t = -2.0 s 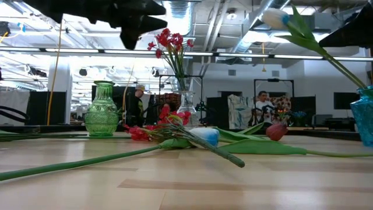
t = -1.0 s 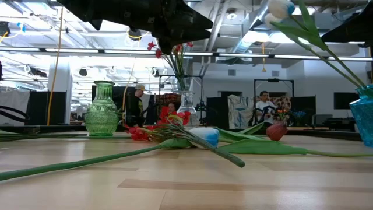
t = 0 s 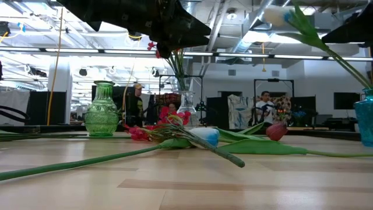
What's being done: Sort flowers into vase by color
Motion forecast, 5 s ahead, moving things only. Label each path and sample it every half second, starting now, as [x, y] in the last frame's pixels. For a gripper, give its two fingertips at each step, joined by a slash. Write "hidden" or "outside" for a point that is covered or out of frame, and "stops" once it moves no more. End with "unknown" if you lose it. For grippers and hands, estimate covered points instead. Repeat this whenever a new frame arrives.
blue and white tulip: [315, 41] [321, 35] [332, 31] [344, 28] [354, 29] stops
blue and white tulip: [315, 47] [323, 46] [338, 45] [356, 42] [370, 37] stops
robot's left gripper: [209, 42]/[211, 34] [209, 42]/[211, 34] [209, 43]/[211, 35] [208, 44]/[210, 36] [208, 44]/[210, 36] [208, 44]/[210, 36] [208, 46]/[209, 36] [185, 76]/[189, 62] [157, 101]/[174, 85] [154, 134]/[179, 118] [165, 143]/[189, 127]
robot's right gripper: [325, 50]/[325, 50] [329, 47]/[329, 47] [330, 49]/[330, 49] [340, 41]/[340, 41] outside outside outside outside outside outside outside

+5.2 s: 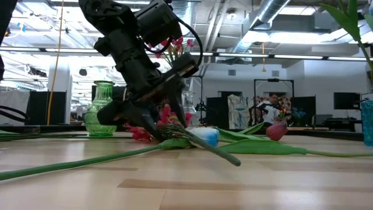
bunch of small red flowers: [176, 133] [179, 114] [183, 94] [198, 46] [198, 25] [191, 20] [188, 28] [185, 38] [184, 43] [182, 52] [182, 55]
robot's left gripper: [165, 143]/[184, 130] [171, 138]/[177, 134] [185, 100]/[186, 99] [203, 37]/[203, 37] [202, 15]/[202, 15] [192, 21]/[192, 21] [188, 29]/[189, 29] [186, 36]/[187, 36] [181, 43]/[187, 42] [175, 58]/[183, 58] [176, 59]/[183, 59]

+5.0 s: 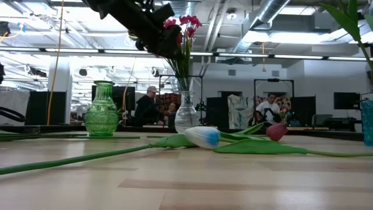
bunch of small red flowers: hidden hidden hidden hidden hidden hidden hidden hidden [3, 142] [4, 142] [20, 127]
robot's left gripper: [176, 59]/[183, 59] [157, 46]/[162, 40] [94, 39]/[75, 23] [37, 70]/outside [8, 102]/outside outside outside outside outside outside outside
robot's right gripper: outside outside outside outside outside outside outside outside outside [344, 83]/[347, 100] [321, 85]/[328, 101]

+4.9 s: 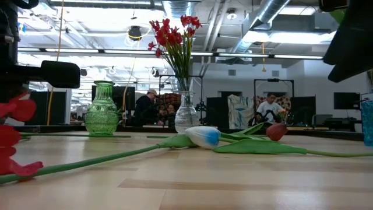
bunch of small red flowers: [9, 139] [67, 79] [153, 41] [195, 3] [220, 6] [208, 12] [203, 22] [199, 30] [199, 33] [199, 38] [199, 43]
tulip with long leafy stem: [31, 135] [38, 124] [52, 125] [55, 136] stops
robot's left gripper: outside [50, 114]/[49, 114] [123, 72]/[123, 72] outside outside [210, 15]/[210, 15] [206, 30]/[206, 30] [202, 36]/[202, 36] [201, 43]/[201, 43] [198, 51]/[198, 51] [193, 57]/[200, 58]
robot's right gripper: [324, 85]/[330, 101] [318, 85]/[325, 101] [318, 86]/[326, 101] [318, 86]/[326, 101] [318, 86]/[325, 101] [317, 85]/[324, 101] [314, 84]/[322, 100] stops

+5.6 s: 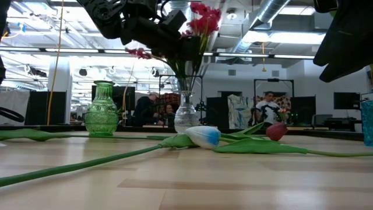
dark red tulip: [230, 135] [230, 135] [230, 135] [230, 135] [230, 135] [230, 135] [230, 135] [230, 135] [230, 135] [225, 134] [217, 106]
robot's left gripper: [192, 59]/[200, 60] [189, 67]/[196, 69] [196, 63]/[203, 66] [206, 61]/[212, 61] [212, 63]/[217, 60] [230, 89]/[236, 89] [234, 128]/[241, 133] [223, 139]/[229, 142] [225, 142]/[228, 144] [227, 141]/[227, 141] [221, 110]/[221, 110]
robot's right gripper: [314, 84]/[322, 100] [314, 84]/[322, 100] [315, 84]/[322, 100] [315, 85]/[322, 100] [315, 85]/[323, 100] [318, 79]/[325, 96] [321, 77]/[328, 95] stops

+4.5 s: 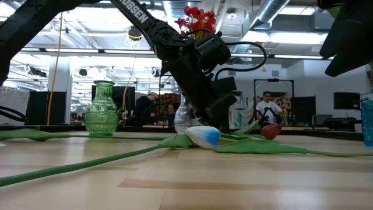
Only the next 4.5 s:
dark red tulip: [225, 134] [217, 106] [206, 72] [186, 45] [164, 30] [142, 18] [125, 10] [128, 16] [130, 23] [132, 28]
robot's left gripper: [227, 141]/[227, 141] [221, 110]/[221, 110] [210, 73]/[210, 73] [191, 51]/[191, 51] [155, 25]/[155, 25] [138, 5]/[138, 5] [130, 6]/[130, 6] [135, 19]/[135, 19] [136, 28]/[136, 28] [132, 31]/[135, 30]

